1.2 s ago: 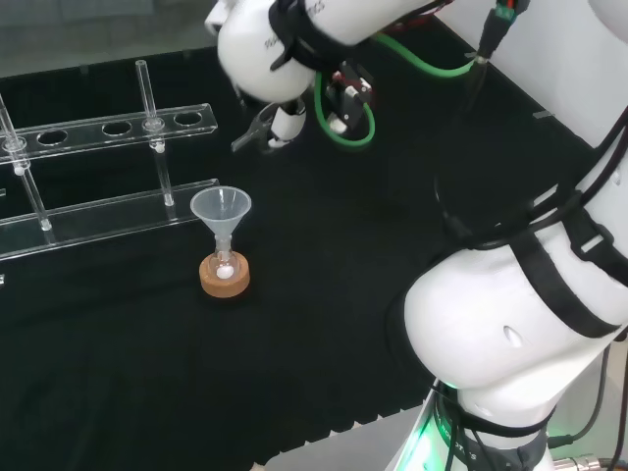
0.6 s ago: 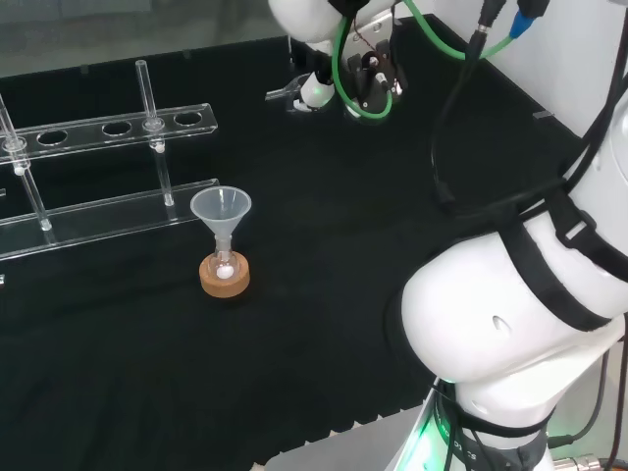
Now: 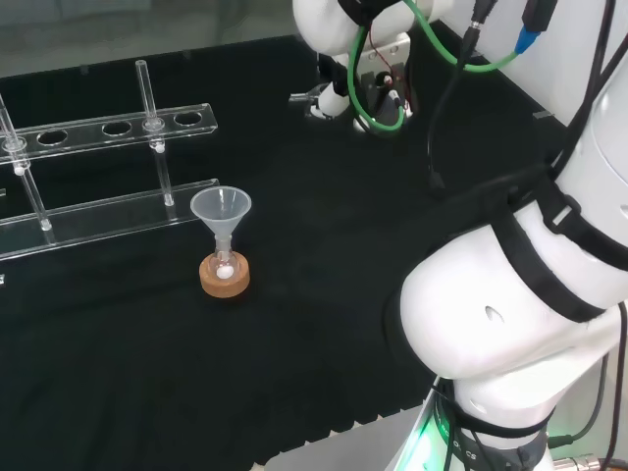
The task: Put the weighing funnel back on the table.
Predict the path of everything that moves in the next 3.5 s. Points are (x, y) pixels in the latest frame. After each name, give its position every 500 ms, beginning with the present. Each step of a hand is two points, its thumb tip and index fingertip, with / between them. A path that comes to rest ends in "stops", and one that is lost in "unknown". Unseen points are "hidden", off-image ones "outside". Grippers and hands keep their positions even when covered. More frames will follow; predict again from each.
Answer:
clear glass weighing funnel: (318, 97) (332, 119) (345, 140) (354, 160) (359, 180) (361, 189) stops
white robot hand: (310, 115)/(323, 80) (323, 134)/(338, 101) (335, 153)/(351, 122) (341, 172)/(360, 144) (342, 191)/(364, 164) (335, 187)/(358, 155) (323, 167)/(345, 125) (313, 151)/(336, 101)

